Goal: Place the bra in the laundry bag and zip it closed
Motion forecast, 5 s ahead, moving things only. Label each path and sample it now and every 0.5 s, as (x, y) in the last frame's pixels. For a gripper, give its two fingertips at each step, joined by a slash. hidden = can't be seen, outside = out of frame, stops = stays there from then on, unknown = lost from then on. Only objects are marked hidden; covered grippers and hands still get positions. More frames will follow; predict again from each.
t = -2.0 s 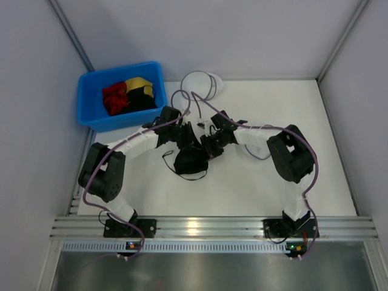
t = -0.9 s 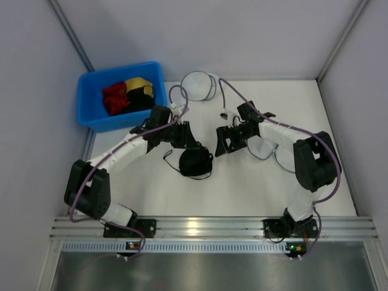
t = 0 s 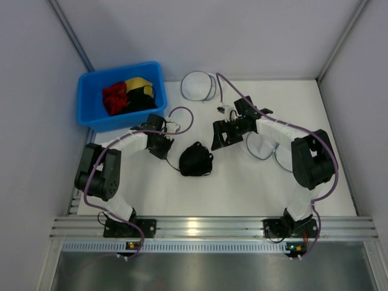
black bra: (196, 161) (196, 161) (196, 161) (196, 161) (196, 161) (196, 161) (196, 161) (196, 161) (196, 158) (203, 134) (256, 128)
robot's left gripper: (163, 156)/(166, 158) (164, 159)/(169, 163) (169, 158)/(170, 159) (183, 151)/(183, 151) (196, 133)/(196, 133) (201, 143)/(201, 143) (200, 143)/(200, 143) (200, 145)/(200, 145) (195, 145)/(200, 145) (163, 109)/(180, 113) (192, 111)/(207, 118)
robot's right gripper: (212, 149)/(224, 146) (213, 150)/(225, 146) (212, 150)/(225, 146) (212, 151)/(226, 147) (211, 148)/(224, 146) (207, 148)/(219, 148) (198, 155)/(210, 157) (195, 156)/(203, 161) (199, 158)/(199, 158) (207, 132)/(207, 132) (262, 114)/(262, 114)

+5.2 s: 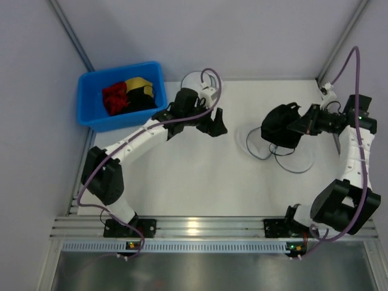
black bra: (283, 126) (287, 144) (280, 151) (267, 159) (254, 163) (244, 161) (237, 151) (231, 142) (225, 142) (222, 144) (221, 145)
white mesh laundry bag: (274, 149) (274, 149) (273, 150) (272, 152) (262, 163) (255, 169) (246, 154) (242, 144) (233, 142) (227, 142) (225, 142)
robot's left gripper: (215, 124)/(227, 131) (238, 130)/(247, 136) (248, 133)/(254, 136) (245, 144)/(245, 144) (239, 148)/(239, 148) (232, 157)/(232, 157) (232, 160)/(232, 160) (228, 157)/(228, 157) (230, 154)/(230, 154) (221, 153)/(221, 153) (216, 154)/(216, 154)
robot's right gripper: (288, 126)/(288, 126) (294, 144)/(294, 144) (288, 151)/(288, 151) (270, 157)/(270, 157) (251, 166)/(251, 166) (243, 155)/(243, 155) (237, 142)/(237, 142) (229, 135)/(229, 135) (221, 143)/(221, 143) (220, 133)/(233, 136) (248, 134)/(264, 132)

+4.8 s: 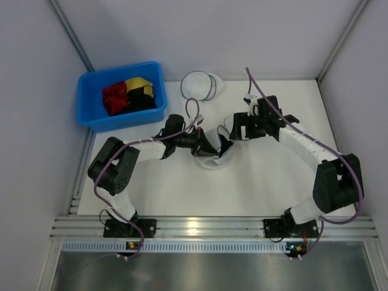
black bra: (221, 145) (219, 145) (218, 146) (212, 141) (199, 138) (193, 139) hidden (201, 153) stops
white mesh laundry bag: (224, 142) (228, 143) (229, 146) (227, 141) (217, 139) (210, 141) (206, 146) (205, 145) (205, 144) (204, 144) (203, 148)
robot's left gripper: (219, 154)/(219, 154) (208, 154)/(208, 154) (203, 155)/(203, 155) (193, 132)/(201, 137) (233, 133)/(241, 149) (242, 145)/(248, 157) (237, 143)/(237, 143) (205, 127)/(205, 127) (199, 127)/(199, 127) (199, 131)/(199, 130) (193, 137)/(193, 137)
robot's right gripper: (231, 137)/(247, 135) (266, 132)/(278, 134) (261, 136)/(266, 136) (264, 128)/(264, 128) (250, 134)/(250, 134) (248, 133)/(248, 133) (247, 121)/(258, 128) (251, 121)/(261, 127) (223, 144)/(230, 151) (215, 141)/(219, 150) (215, 145)/(216, 145)

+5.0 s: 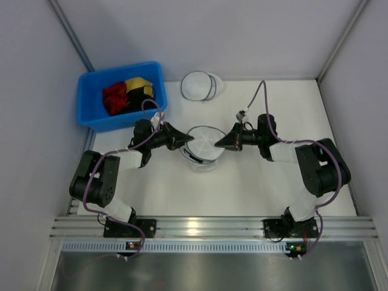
white mesh laundry bag: (203, 148) (207, 152) (207, 152) (208, 153) (207, 154) (205, 158) (204, 162) (203, 163) (207, 156) (211, 159) (211, 159)
robot's left gripper: (193, 138)/(193, 137) (183, 106)/(191, 113) (225, 167)/(219, 178) (226, 164)/(220, 172) (221, 169)/(221, 169) (215, 178)/(215, 178) (227, 173)/(227, 173) (230, 167)/(230, 167) (221, 174)/(221, 174) (230, 175)/(230, 175) (234, 167)/(234, 167)
robot's right gripper: (215, 145)/(215, 145) (216, 149)/(216, 149) (216, 149)/(216, 149) (217, 149)/(217, 150) (218, 149)/(218, 149) (214, 148)/(215, 149) (224, 140)/(231, 143) (219, 158)/(219, 158) (218, 144)/(218, 144) (227, 137)/(238, 138) (229, 157)/(229, 157)

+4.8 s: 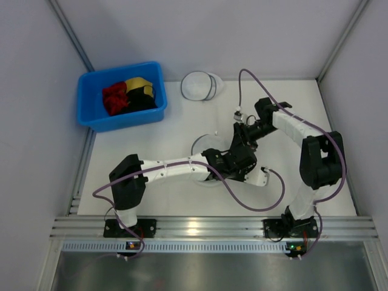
white mesh laundry bag: (210, 159) (211, 159) (212, 159) (209, 158) (211, 159) (206, 160) (205, 165) (207, 167) (210, 168) (212, 169) (213, 170)
robot's left gripper: (234, 168)/(234, 168) (227, 176)/(227, 176) (227, 176)/(227, 176) (234, 163)/(234, 163) (229, 169)/(229, 169) (221, 180)/(221, 180) (236, 170)/(236, 170) (237, 171)/(237, 171) (228, 191)/(228, 191) (237, 178)/(237, 178) (241, 171)/(241, 171)
robot's right gripper: (228, 155)/(234, 158) (225, 144)/(225, 144) (224, 140)/(234, 143) (224, 154)/(233, 159) (222, 153)/(222, 153) (214, 145)/(223, 147) (229, 145)/(238, 147) (222, 162)/(222, 162) (219, 153)/(219, 153) (223, 142)/(232, 142) (227, 161)/(231, 162)

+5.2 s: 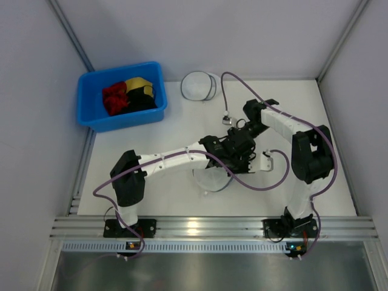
white mesh laundry bag: (213, 170) (213, 167) (214, 162) (215, 160) (217, 159) (218, 158) (219, 156) (229, 146) (246, 131) (272, 112) (291, 101)
robot's left gripper: (241, 171)/(241, 171) (228, 194)/(228, 194) (236, 181)/(236, 181) (239, 174)/(239, 174) (234, 177)/(234, 177) (229, 178)/(229, 178) (229, 177)/(229, 177) (224, 154)/(221, 177) (201, 128)/(209, 147) (181, 125)/(193, 138) (170, 124)/(184, 130)
robot's right gripper: (227, 162)/(227, 162) (221, 151)/(221, 151) (223, 141)/(230, 140) (228, 166)/(232, 166) (227, 162)/(227, 162) (226, 157)/(226, 158) (228, 156)/(228, 156) (237, 144)/(237, 144) (251, 139)/(251, 140) (271, 121)/(271, 121) (290, 104)/(294, 112)

